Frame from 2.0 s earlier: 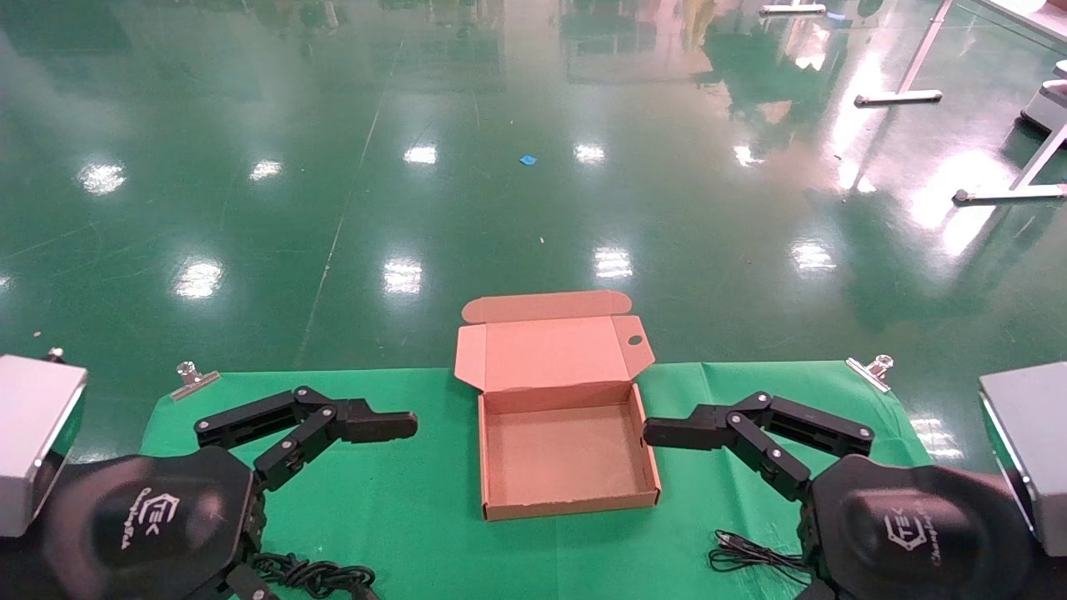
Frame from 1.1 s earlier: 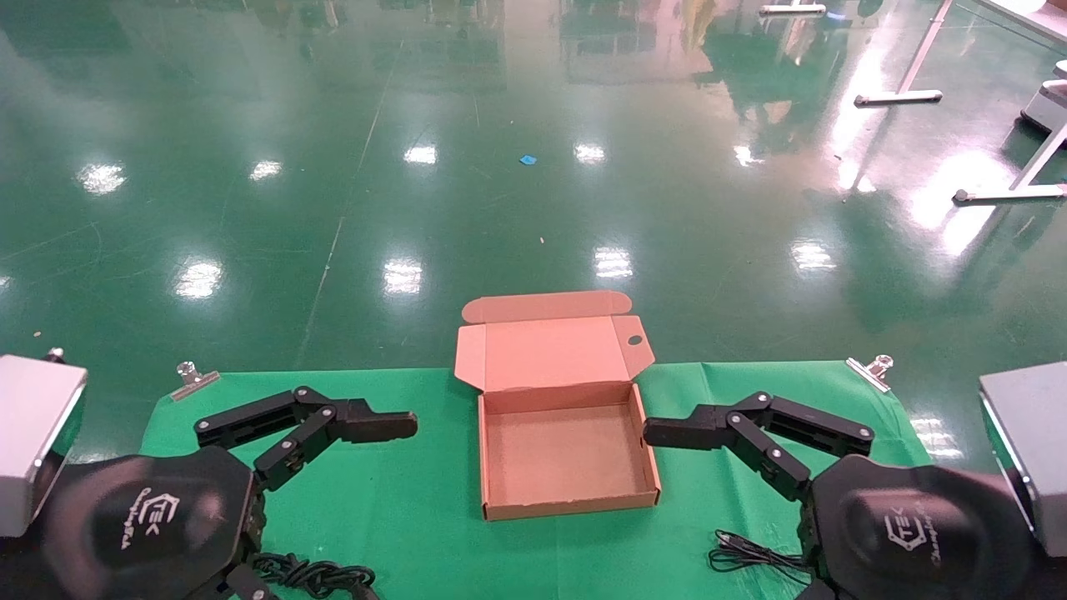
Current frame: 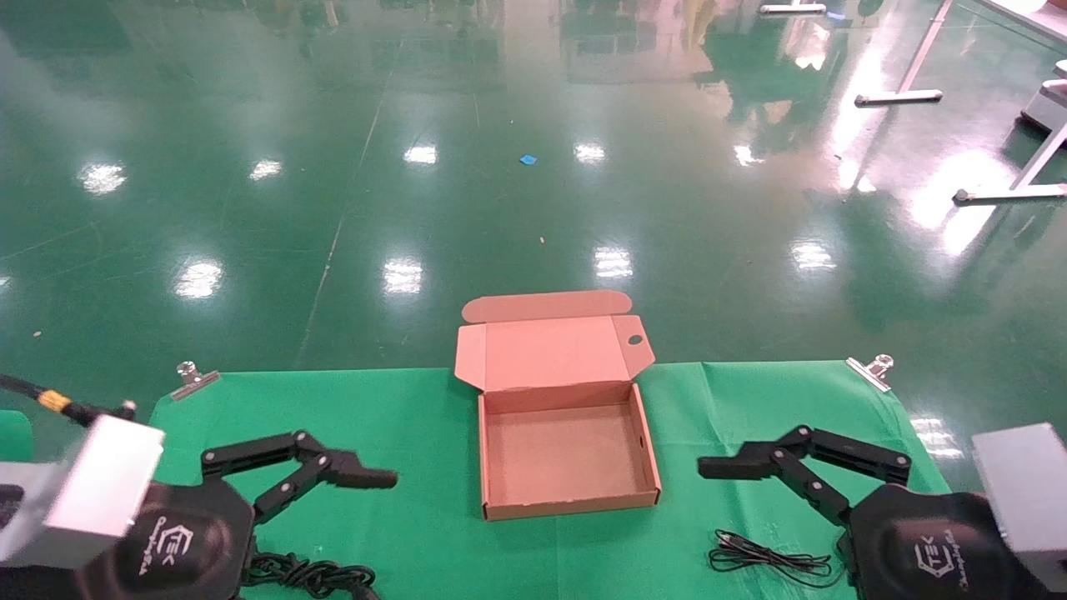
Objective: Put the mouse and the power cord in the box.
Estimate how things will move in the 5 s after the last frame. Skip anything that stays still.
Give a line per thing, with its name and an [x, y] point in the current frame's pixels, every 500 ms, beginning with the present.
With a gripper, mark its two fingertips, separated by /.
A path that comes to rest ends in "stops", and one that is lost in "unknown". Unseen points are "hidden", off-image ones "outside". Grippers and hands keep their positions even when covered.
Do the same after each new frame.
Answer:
black wired mouse: [870, 552] [870, 552] [870, 552] [870, 552] [870, 552] [870, 552] [870, 552] [866, 552] [865, 554] [808, 507] [712, 428]
bundled black power cord: [310, 578] [310, 578] [310, 578] [310, 578] [310, 578] [310, 578] [310, 578] [311, 581] [315, 582] [352, 485] [410, 323]
robot's left gripper: outside/[382, 498] outside/[350, 523] outside/[319, 535] [267, 586]/[285, 515] [270, 598]/[290, 529] outside/[298, 541] outside/[299, 546] outside/[299, 556] [293, 593]/[299, 572] [314, 545]/[315, 529] [389, 355]/[385, 340]
robot's right gripper: outside/[711, 508] outside/[779, 549] outside/[829, 568] outside/[832, 532] outside/[801, 533] [812, 598]/[794, 529] [808, 595]/[792, 532] [802, 583]/[792, 544] [798, 569]/[795, 557] [806, 499]/[806, 494] [711, 387]/[710, 384]

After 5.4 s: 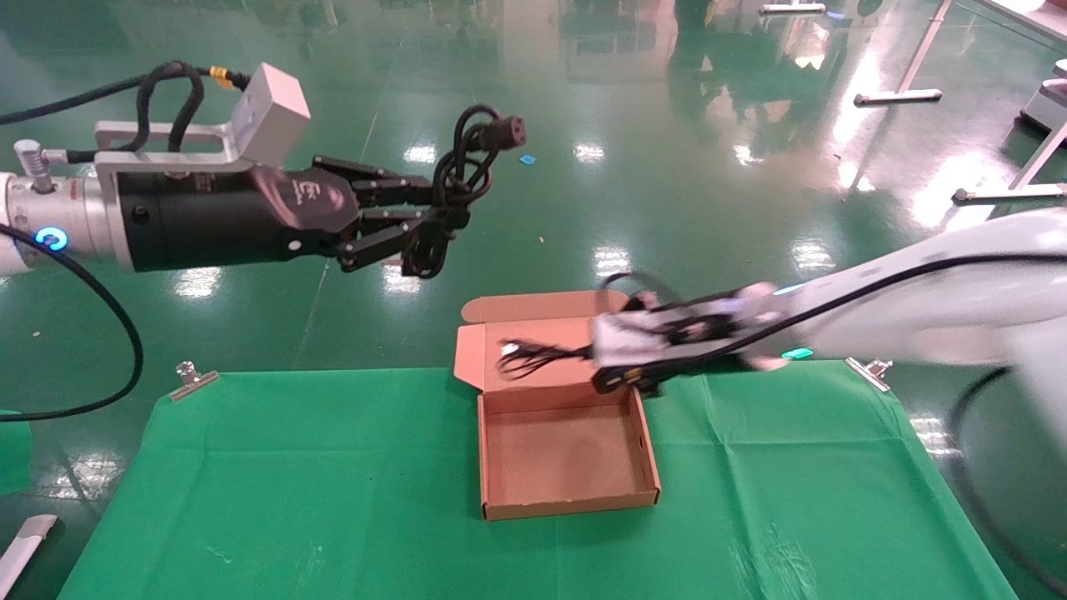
black wired mouse: [635, 365] [612, 398] [590, 432] [567, 465] stops
bundled black power cord: [457, 193] [477, 238] [497, 283] [517, 328] [559, 385] [593, 431] [592, 435] stops
robot's left gripper: [443, 246]/[437, 232] [430, 269]/[424, 254] [437, 304]/[434, 289] [502, 358]/[501, 342] [561, 431]/[562, 417] [571, 439]/[571, 424] [574, 455]/[572, 427] [572, 476]/[558, 421] [538, 483]/[517, 404] [467, 518]/[453, 409] outside/[392, 449]
robot's right gripper: [596, 377]/[596, 373] [554, 430]/[554, 427] [582, 447]/[582, 442] [635, 397]/[635, 380] [786, 360]/[786, 316] [842, 379]/[843, 315] [799, 389]/[804, 321] [720, 410]/[734, 339] [671, 442]/[689, 360] [650, 518]/[663, 407] outside/[655, 486]

